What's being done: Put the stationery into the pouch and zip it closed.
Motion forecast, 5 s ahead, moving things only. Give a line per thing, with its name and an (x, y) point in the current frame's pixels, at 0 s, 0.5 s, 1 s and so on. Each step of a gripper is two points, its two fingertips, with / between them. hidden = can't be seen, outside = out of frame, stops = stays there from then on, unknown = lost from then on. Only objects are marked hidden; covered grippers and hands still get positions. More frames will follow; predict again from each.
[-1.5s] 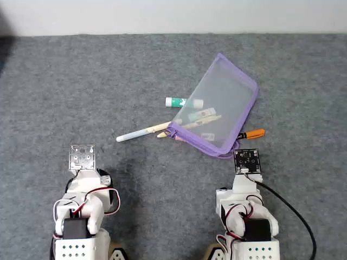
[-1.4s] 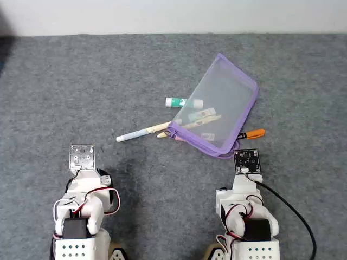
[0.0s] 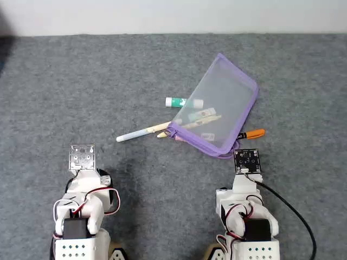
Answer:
purple mesh zipper pouch: (215, 106) (215, 106) (215, 106) (215, 106) (215, 106) (215, 106) (215, 106) (215, 96) (209, 105) (194, 122) (198, 109)
right gripper: (234, 182)/(238, 182) (233, 182)/(237, 182) (231, 182)/(235, 181) (230, 181)/(234, 181) (221, 169)/(230, 166) (212, 156)/(226, 152) (204, 144)/(221, 138) (203, 129)/(219, 124) (200, 131)/(211, 123) (187, 152)/(187, 140) (196, 156)/(199, 141)

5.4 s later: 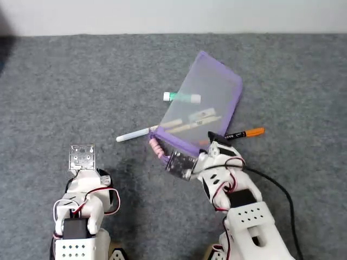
purple mesh zipper pouch: (200, 105) (200, 106) (200, 106) (200, 106) (202, 106) (202, 107) (198, 113) (195, 135) (202, 142) (207, 149) (211, 151)
green and white glue stick: (182, 98) (182, 98) (182, 98) (182, 98) (182, 98) (182, 98) (182, 100) (181, 108) stops
small pale green eraser: (202, 115) (202, 115) (202, 115) (202, 115) (202, 115) (202, 115) (202, 115) (198, 117) (197, 119) stops
left gripper: (94, 170)/(98, 169) (94, 170)/(98, 169) (94, 170)/(98, 169) (94, 170)/(98, 169) (94, 170)/(98, 169) (94, 170)/(98, 169) (94, 170)/(98, 169) (94, 170)/(98, 169) (103, 169)/(107, 169) (107, 155)/(111, 155) (136, 154)/(165, 172)
right gripper: (201, 150)/(209, 132) (190, 155)/(198, 143) (164, 151)/(177, 138) (149, 147)/(163, 136) (148, 147)/(160, 138) (152, 151)/(157, 146) (153, 161)/(158, 157) (158, 184)/(163, 180) (169, 186)/(174, 183) (173, 188)/(178, 184) (175, 195)/(181, 190)

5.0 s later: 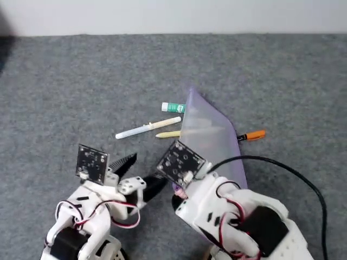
purple mesh zipper pouch: (211, 151) (213, 149) (210, 147) (211, 144) (216, 150) (215, 155) (196, 150) (170, 138) (139, 137) (154, 138) (155, 144)
orange and black marker: (231, 140) (231, 140) (231, 140) (231, 140) (238, 151) (244, 161) (247, 162) stops
left gripper: (136, 154)/(165, 172) (142, 157)/(178, 175) (159, 162)/(183, 183) (163, 158)/(182, 184) (167, 159)/(178, 173) (165, 159)/(169, 163) (144, 152)/(149, 155) (130, 146)/(134, 149) (103, 159)/(107, 161) (75, 165)/(80, 165) (81, 166)/(86, 165)
right gripper: (175, 195)/(181, 190) (183, 197)/(189, 192) (182, 195)/(188, 190) (179, 198)/(185, 193) (176, 202)/(182, 196) (175, 204)/(182, 198) (185, 200)/(191, 193) (192, 186)/(198, 179) (176, 169)/(182, 161) (186, 161)/(193, 154) (184, 168)/(190, 160)

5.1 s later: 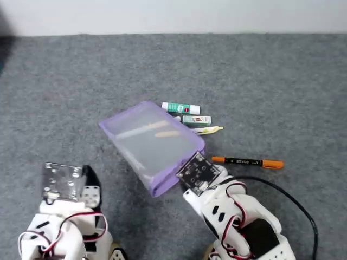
purple mesh zipper pouch: (153, 146) (149, 145) (144, 144) (146, 142) (153, 138) (160, 135) (161, 137) (160, 137) (158, 136) (130, 142) (113, 145)
green and white glue stick: (181, 108) (181, 108) (181, 108) (182, 108) (185, 108) (188, 108) stops
left gripper: (84, 166)/(88, 165) (93, 165)/(105, 166) (101, 164)/(122, 167) (105, 164)/(129, 167) (106, 164)/(129, 166) (107, 163)/(130, 166) (116, 161)/(138, 164) (120, 156)/(137, 160) (118, 151)/(128, 155) (89, 153)/(97, 151) (72, 156)/(80, 154)
right gripper: (182, 170)/(189, 162) (174, 170)/(181, 161) (165, 170)/(174, 160) (163, 168)/(173, 158) (165, 165)/(175, 155) (166, 162)/(177, 152) (166, 161)/(177, 152) (166, 164)/(177, 154) (166, 167)/(177, 157) (161, 160)/(169, 149) (165, 157)/(177, 146)

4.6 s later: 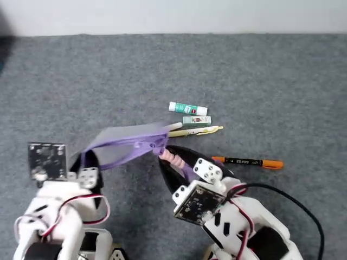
purple mesh zipper pouch: (124, 144) (110, 145) (97, 147) (88, 147) (88, 147) (88, 147) (88, 147) (88, 147) (87, 146) (84, 144) (82, 142)
orange and black marker: (247, 162) (247, 162) (247, 162) (247, 162) (247, 162) (247, 162) (247, 162) (241, 174) (221, 180) (190, 179) (156, 176)
left gripper: (81, 153)/(89, 151) (70, 157)/(77, 155) (59, 160)/(65, 159) (53, 162)/(57, 161) (53, 162)/(57, 161) (53, 162)/(57, 161) (53, 162)/(57, 161) (53, 162)/(57, 161) (51, 162)/(57, 161) stops
right gripper: (159, 158)/(167, 146) (167, 157)/(180, 146) (174, 157)/(192, 145) (190, 159)/(211, 146) (218, 162)/(237, 149) (225, 165)/(237, 152) (218, 166)/(226, 154) (213, 162)/(217, 156) (193, 157)/(198, 151) (164, 155)/(170, 148) (132, 153)/(140, 144)

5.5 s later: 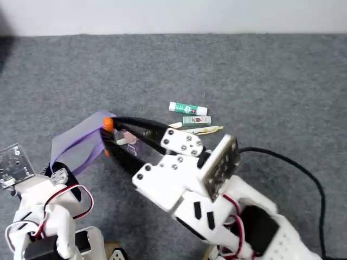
orange and black marker: (109, 137) (90, 135) (89, 141) (85, 144) (79, 147) stops
blue and cream pen: (149, 134) (149, 134) (149, 134) (149, 134) (149, 134) (149, 134) (150, 133) (155, 127) (159, 123) stops
yellow click pen: (189, 132) (189, 132) (189, 132) (189, 132) (189, 132) (189, 132) (189, 133) (190, 141) (189, 148) (188, 157) (185, 161)
right gripper: (101, 129)/(113, 119) (79, 129)/(87, 118) (78, 139)/(86, 128) (110, 135)/(122, 121) (138, 132)/(152, 118) (155, 136)/(169, 122) (169, 141)/(183, 127) (172, 148)/(185, 133) (177, 155)/(187, 140) (187, 160)/(194, 148) (180, 162)/(185, 155)

